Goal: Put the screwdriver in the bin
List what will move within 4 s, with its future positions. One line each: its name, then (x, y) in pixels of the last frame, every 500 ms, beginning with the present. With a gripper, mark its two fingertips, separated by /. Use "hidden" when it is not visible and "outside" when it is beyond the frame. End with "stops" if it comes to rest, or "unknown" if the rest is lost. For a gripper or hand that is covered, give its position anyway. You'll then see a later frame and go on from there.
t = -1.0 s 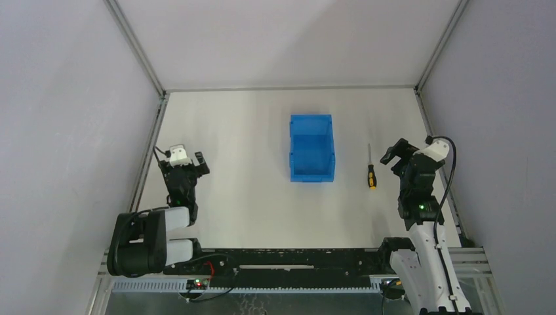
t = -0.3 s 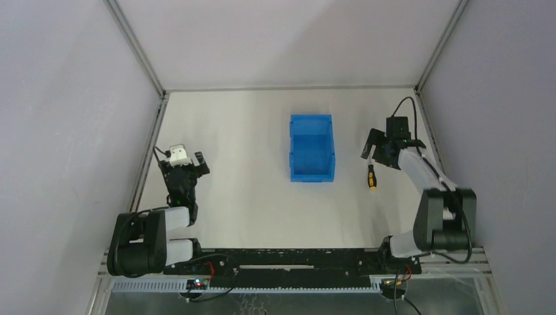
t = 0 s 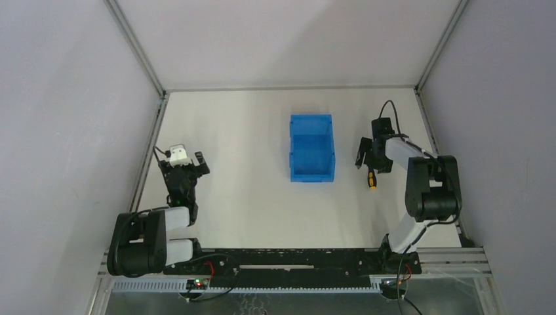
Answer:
yellow and black screwdriver: (371, 167) (371, 163) (351, 132) (328, 142) (307, 153) (305, 153) stops
right gripper: (358, 166)/(375, 171) (368, 163)/(374, 164) (348, 135)/(353, 137) (325, 145)/(331, 145) (305, 155)/(311, 155) (302, 157)/(308, 157) (298, 144)/(311, 145) (343, 140)/(357, 144) (369, 140)/(385, 145)

